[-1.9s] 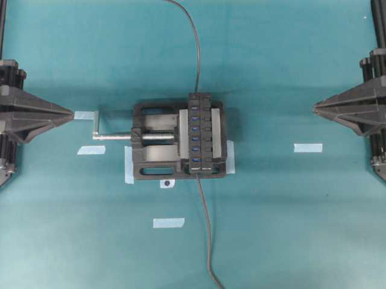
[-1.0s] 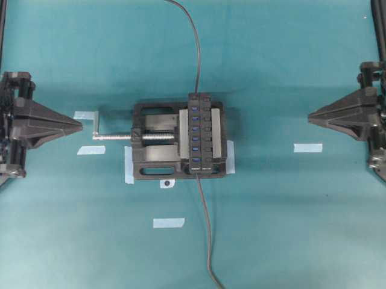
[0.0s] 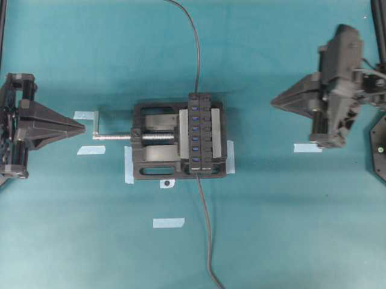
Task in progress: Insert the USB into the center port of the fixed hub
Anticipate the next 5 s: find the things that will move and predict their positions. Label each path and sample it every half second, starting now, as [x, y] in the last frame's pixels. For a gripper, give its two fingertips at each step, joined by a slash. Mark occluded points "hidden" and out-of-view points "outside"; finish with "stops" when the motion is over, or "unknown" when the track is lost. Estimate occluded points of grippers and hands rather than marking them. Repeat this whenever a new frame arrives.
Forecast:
robot's right gripper: [274, 103]/[274, 102] [252, 94]/[253, 93] [235, 90]/[235, 89] [222, 92]/[222, 92] [213, 92]/[213, 91] [211, 93]/[212, 91] [203, 108]/[206, 79] [198, 112]/[202, 79] [192, 108]/[196, 76] [191, 106]/[194, 81] [192, 103]/[194, 86]

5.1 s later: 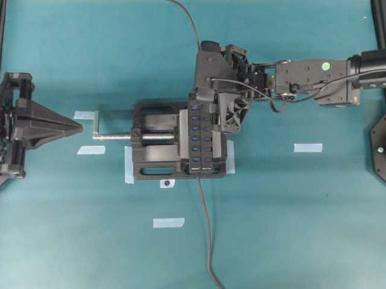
robot's right gripper: [192, 102]/[194, 88] [192, 97]/[192, 94] [190, 95]/[191, 92] [191, 102]/[192, 98] [190, 115]/[190, 112] [191, 122]/[191, 119] [192, 124]/[192, 121] [192, 125]/[192, 122] [193, 126]/[193, 123] [195, 127]/[195, 124] [196, 127]/[197, 124]

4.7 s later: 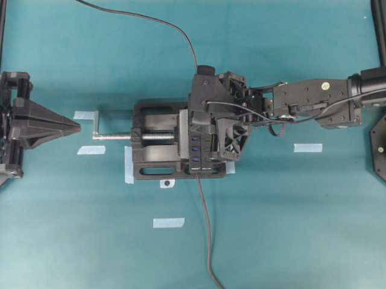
robot's right gripper: [196, 127]/[196, 124] [197, 128]/[197, 125] [199, 128]/[199, 126] [198, 128]/[198, 125] [197, 136]/[199, 117] [196, 142]/[199, 112] [195, 141]/[198, 110] [208, 138]/[211, 106] [223, 136]/[225, 103] [234, 135]/[236, 101] [251, 133]/[253, 98]

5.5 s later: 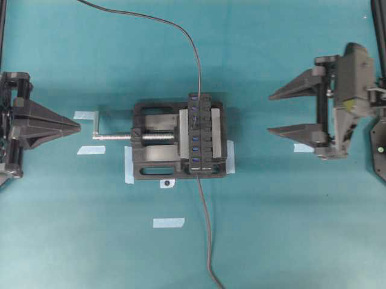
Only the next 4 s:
robot's right gripper: [270, 132]/[271, 96] [282, 131]/[283, 95] [285, 134]/[285, 98] [287, 134]/[287, 98] stops

